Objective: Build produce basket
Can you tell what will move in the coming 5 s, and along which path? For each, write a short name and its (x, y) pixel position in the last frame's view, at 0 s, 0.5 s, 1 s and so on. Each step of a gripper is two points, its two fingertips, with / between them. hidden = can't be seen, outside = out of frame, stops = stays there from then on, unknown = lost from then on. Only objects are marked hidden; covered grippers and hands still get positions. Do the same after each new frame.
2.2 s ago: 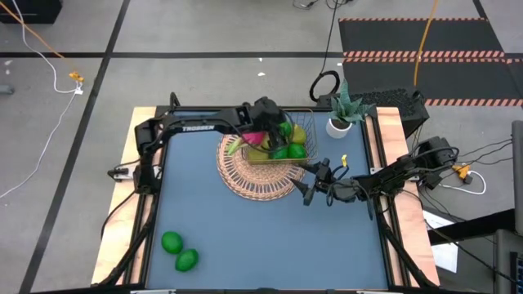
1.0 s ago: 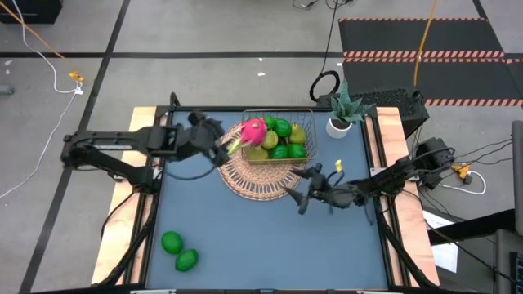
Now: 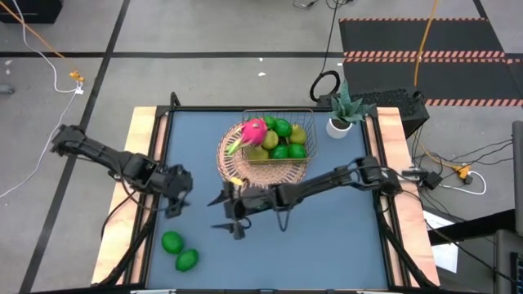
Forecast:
green lime: (186, 260) (186, 260) (188, 258) (197, 249) (206, 243) (217, 236) (234, 209) (273, 163) (296, 137) stops
robot's left gripper: (192, 191)/(191, 203) (179, 240)/(176, 252) (165, 280)/(164, 286) (185, 257)/(185, 258) (195, 248)/(195, 249) (204, 240)/(204, 240) (201, 249)/(202, 249) (211, 243)/(211, 244) (220, 224)/(223, 234) (195, 227)/(198, 243) (188, 222)/(191, 236)
robot's right gripper: (211, 224)/(209, 204) (205, 248)/(197, 227) (204, 263)/(196, 242) (204, 262)/(198, 240) (206, 254)/(203, 233) (209, 248)/(207, 232) (224, 213)/(225, 197) (266, 146)/(276, 132) (283, 137)/(294, 126) (276, 149)/(286, 135) (275, 195)/(279, 175)

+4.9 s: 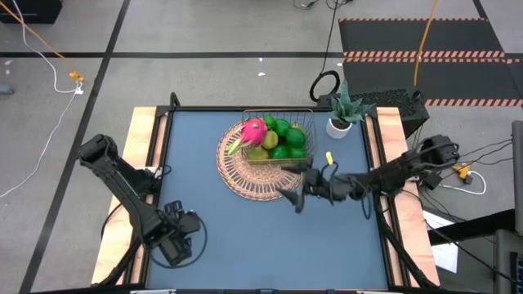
green lime: hidden (194, 213) (200, 216) (202, 216) (211, 218) (226, 221) (231, 221) (235, 206) (260, 162) (285, 143) (290, 148)
robot's left gripper: (188, 224)/(190, 238) (185, 212)/(189, 226) (178, 216)/(181, 230) (176, 206)/(181, 218) (193, 201)/(198, 211) (217, 212)/(219, 224) (215, 209)/(218, 222) (213, 210)/(217, 221) (219, 211)/(223, 223) (221, 211)/(225, 223) (229, 202)/(234, 214)
robot's right gripper: (275, 186)/(280, 167) (259, 221)/(262, 199) (232, 244)/(232, 221) (215, 227)/(215, 205) (211, 221)/(213, 201) (218, 233)/(217, 213) (226, 229)/(225, 209) (226, 217)/(227, 199) (250, 163)/(257, 147) (272, 145)/(284, 129) (275, 157)/(284, 139)

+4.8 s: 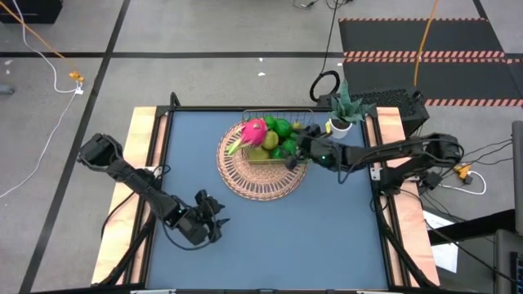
robot's left gripper: (225, 207)/(230, 219) (233, 193)/(236, 201) (218, 177)/(219, 178) (202, 160)/(202, 161) (198, 157)/(199, 158) (194, 157)/(194, 158) (195, 159)/(195, 159) (198, 165)/(198, 165) (199, 159)/(199, 159) (201, 153)/(201, 153) (200, 150)/(200, 150)
robot's right gripper: (276, 145)/(289, 129) (280, 187)/(282, 165) (288, 200)/(287, 190) (319, 177)/(319, 176) (328, 177)/(328, 177) (330, 171)/(330, 171) (326, 176)/(326, 176) (325, 177)/(325, 177) (321, 176)/(321, 176) (321, 166)/(321, 166) (317, 174)/(317, 174)

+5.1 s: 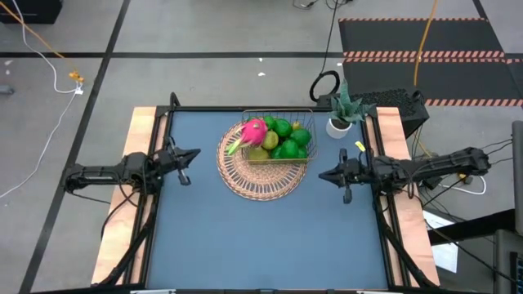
robot's right gripper: (318, 175)/(318, 175) (322, 179)/(322, 179) (325, 181)/(325, 181) (323, 188)/(323, 188) (319, 192)/(319, 192) (327, 181)/(327, 181) (327, 184)/(327, 184) stops

